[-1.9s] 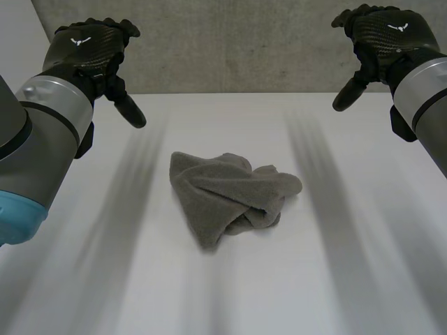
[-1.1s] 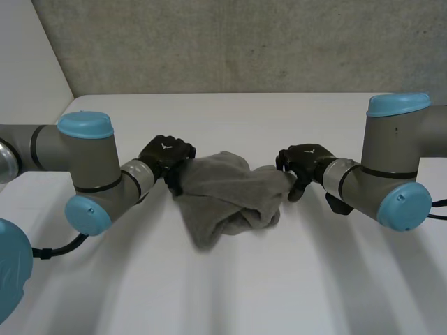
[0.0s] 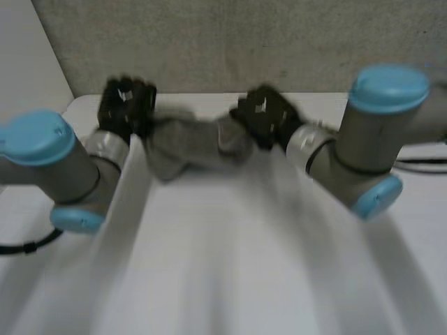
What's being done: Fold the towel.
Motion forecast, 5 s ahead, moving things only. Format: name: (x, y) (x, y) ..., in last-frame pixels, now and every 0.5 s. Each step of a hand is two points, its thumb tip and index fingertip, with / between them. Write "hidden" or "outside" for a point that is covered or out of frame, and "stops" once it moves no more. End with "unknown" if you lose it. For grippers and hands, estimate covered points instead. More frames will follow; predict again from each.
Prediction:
gray towel: (198, 142) (215, 165) (226, 179) (228, 181) (227, 182) (223, 183) (221, 182) (218, 149) (226, 153) (223, 116) (223, 127)
left robot hand: (145, 135)/(152, 112) (136, 196)/(153, 146) (130, 226)/(155, 166) (126, 207)/(156, 165) (113, 198)/(142, 164) (97, 209)/(119, 174) (89, 212)/(109, 180) (57, 147)/(72, 122) (54, 126)/(66, 106) (80, 79)/(86, 59) (84, 116)/(91, 94)
right robot hand: (264, 145)/(236, 119) (285, 193)/(254, 164) (301, 220)/(269, 190) (311, 215)/(283, 186) (315, 214)/(292, 188) (317, 228)/(303, 197) (322, 225)/(313, 197) (363, 115)/(345, 93) (369, 78)/(344, 57) (347, 24)/(333, 12) (347, 83)/(329, 66)

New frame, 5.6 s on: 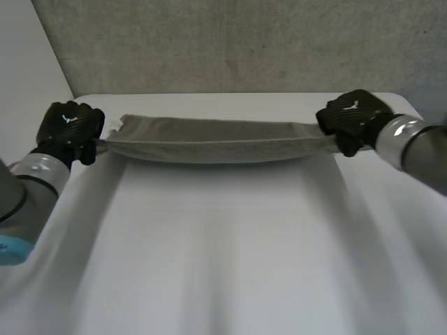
gray towel: (223, 140) (235, 179) (235, 180) (234, 179) (234, 179) (233, 179) (232, 181) (230, 183) (230, 185) (233, 188) (236, 191)
left robot hand: (88, 161)/(97, 136) (94, 174)/(109, 150) (134, 159)/(146, 128) (141, 168)/(153, 114) (133, 176)/(139, 111) (129, 181)/(131, 109) (131, 183)/(133, 111) (133, 184)/(136, 112) (137, 178)/(139, 105) (143, 160)/(144, 83) (149, 142)/(148, 62)
right robot hand: (348, 153)/(325, 130) (373, 180)/(339, 160) (342, 161)/(316, 133) (343, 172)/(319, 137) (350, 195)/(331, 168) (344, 206)/(326, 180) (318, 200)/(295, 163) (292, 193)/(263, 146) (263, 198)/(232, 150) (231, 219)/(202, 186) (199, 239)/(172, 221)

